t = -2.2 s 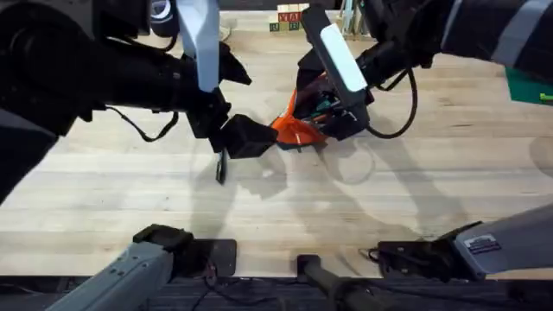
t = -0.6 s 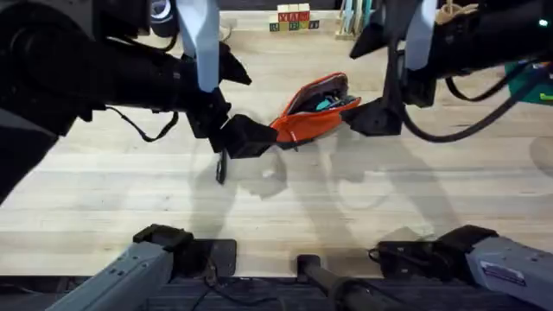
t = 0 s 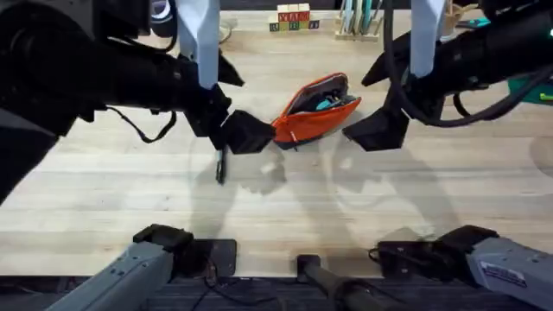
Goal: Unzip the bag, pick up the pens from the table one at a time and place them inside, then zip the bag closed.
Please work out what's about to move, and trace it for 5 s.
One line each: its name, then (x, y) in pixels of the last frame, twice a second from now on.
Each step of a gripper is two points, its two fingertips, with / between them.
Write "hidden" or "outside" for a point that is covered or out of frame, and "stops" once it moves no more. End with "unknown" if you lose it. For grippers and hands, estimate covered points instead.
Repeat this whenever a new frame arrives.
black pen: (222, 159) (222, 159) (222, 159) (222, 159) (222, 159) (222, 159) (222, 159) (222, 159) (213, 155) (213, 155) (213, 116)
robot's left gripper: (244, 84)/(272, 124) (199, 114)/(240, 137) (195, 120)/(237, 142) (196, 122)/(236, 142) (205, 128)/(240, 146) (212, 129)/(244, 146) (209, 133)/(239, 149) (214, 134)/(235, 145) (227, 138)/(227, 138) (227, 137)/(227, 137) (228, 101)/(228, 101)
robot's right gripper: (344, 127)/(362, 84) (348, 124)/(369, 81) (351, 123)/(372, 80) (351, 123)/(372, 80) (351, 123)/(372, 80) (351, 124)/(372, 81) (352, 126)/(373, 84) (352, 126)/(373, 84) (352, 126)/(373, 84) (360, 118)/(386, 77) (418, 86)/(466, 51)

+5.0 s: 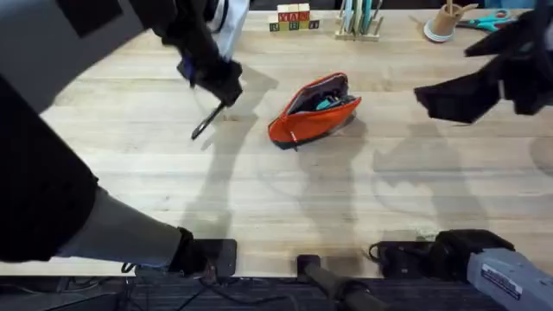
black pen: (213, 116) (251, 79) (311, 62) (332, 77) (326, 83) (321, 90) (317, 94) (315, 100) (317, 104) (319, 108) (321, 109)
robot's left gripper: (228, 101)/(228, 101) (270, 60)/(270, 60) (337, 37)/(337, 38) (360, 53)/(360, 53) (340, 88)/(340, 88) (338, 90)/(338, 90) (342, 72)/(342, 72) (331, 87)/(331, 87) (325, 102)/(325, 102) (314, 88)/(338, 117) (319, 76)/(344, 106)
robot's right gripper: (418, 86)/(466, 51) (431, 83)/(483, 47) (437, 78)/(493, 39) stops

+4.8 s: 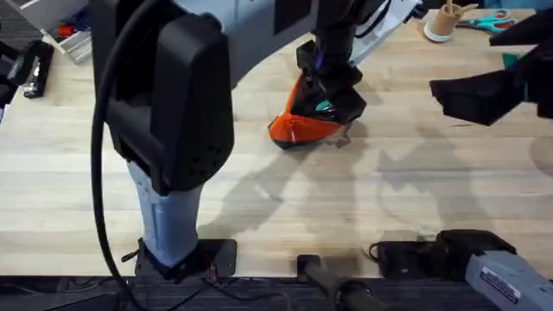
robot's left gripper: (314, 87)/(338, 116) (317, 63)/(343, 96) (308, 57)/(333, 91) (259, 6)/(297, 35) (232, 90)/(250, 133) (220, 136)/(228, 190) (220, 107)/(236, 151) (227, 107)/(241, 148) stops
robot's right gripper: (435, 79)/(491, 39) (435, 79)/(491, 40) (430, 82)/(483, 41) (428, 82)/(481, 41) (424, 83)/(474, 43) (413, 85)/(457, 48) (407, 87)/(449, 49) (407, 87)/(449, 49) (392, 88)/(426, 51) (383, 75)/(408, 64) (380, 73)/(402, 80)

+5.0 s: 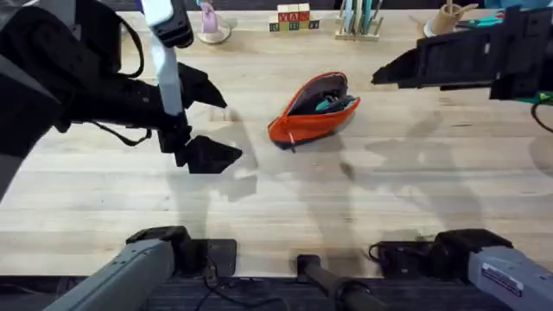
robot's right gripper: (380, 73)/(402, 80) (359, 97)/(385, 97) (327, 130)/(365, 122) (308, 126)/(350, 122) (298, 133)/(340, 130) (281, 128)/(320, 124) (266, 135)/(305, 128) (263, 131)/(303, 124) (276, 124)/(301, 122) (285, 124)/(286, 124) (286, 125)/(286, 125)

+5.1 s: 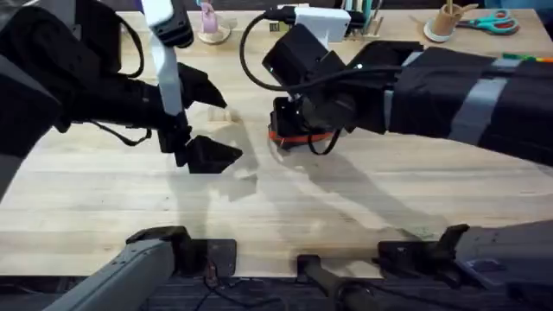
robot's left gripper: (227, 107)/(241, 148) (227, 107)/(241, 148) (227, 107)/(241, 148) (226, 103)/(241, 144) (227, 95)/(242, 137) (241, 103)/(253, 136) (265, 106)/(271, 139) (281, 103)/(285, 135) (288, 108)/(295, 138) (287, 110)/(295, 137) (291, 121)/(291, 122)
robot's right gripper: (286, 125)/(286, 125) (288, 114)/(289, 114) (289, 114)/(289, 114) (290, 113)/(290, 113) (290, 113)/(290, 113) (291, 113)/(291, 113) (289, 111)/(289, 111) stops

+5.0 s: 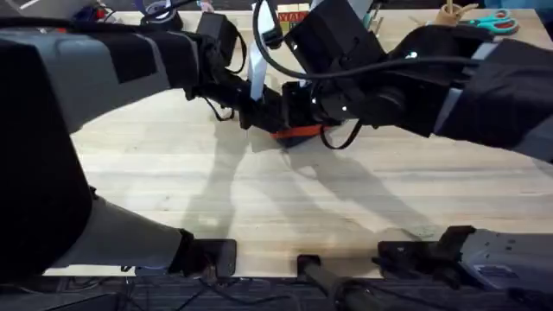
robot's left gripper: (291, 121)/(291, 122) (291, 122)/(291, 122) (291, 121)/(291, 121) (291, 120)/(291, 120) (291, 120)/(291, 121) (292, 120)/(292, 120) (292, 120)/(292, 120) (291, 121)/(291, 121) (291, 122)/(291, 122) (291, 122)/(291, 122) (287, 110)/(295, 135)
robot's right gripper: (287, 110)/(287, 110) (294, 110)/(294, 110) (310, 98)/(310, 98) (323, 91)/(324, 91) (356, 78)/(356, 78) (370, 81)/(370, 81) (362, 94)/(363, 94) (357, 91)/(390, 101) (363, 69)/(404, 81) (368, 86)/(412, 74) (371, 89)/(415, 70)

